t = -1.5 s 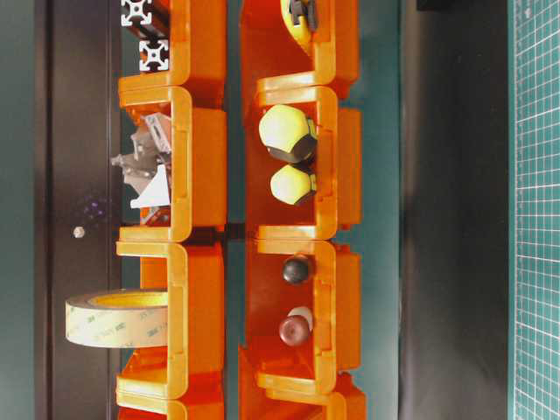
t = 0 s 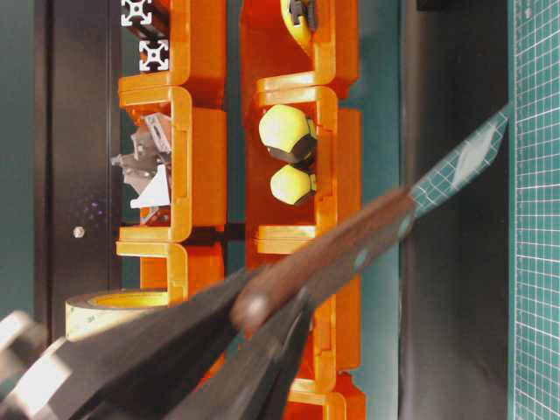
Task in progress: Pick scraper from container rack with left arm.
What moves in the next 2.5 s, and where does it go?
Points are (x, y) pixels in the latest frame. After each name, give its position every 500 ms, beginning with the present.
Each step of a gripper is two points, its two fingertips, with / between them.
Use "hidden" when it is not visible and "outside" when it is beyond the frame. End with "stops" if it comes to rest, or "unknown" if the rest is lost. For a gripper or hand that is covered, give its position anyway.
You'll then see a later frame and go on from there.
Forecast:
wooden-handled metal scraper: (366, 228) (409, 195) (425, 189) (454, 203) (493, 227) hidden
black robot gripper: (261, 270)/(306, 292) (324, 225)/(362, 242) (340, 217)/(377, 235) (338, 206)/(422, 249) (383, 245)/(487, 282) (439, 337)/(510, 345)

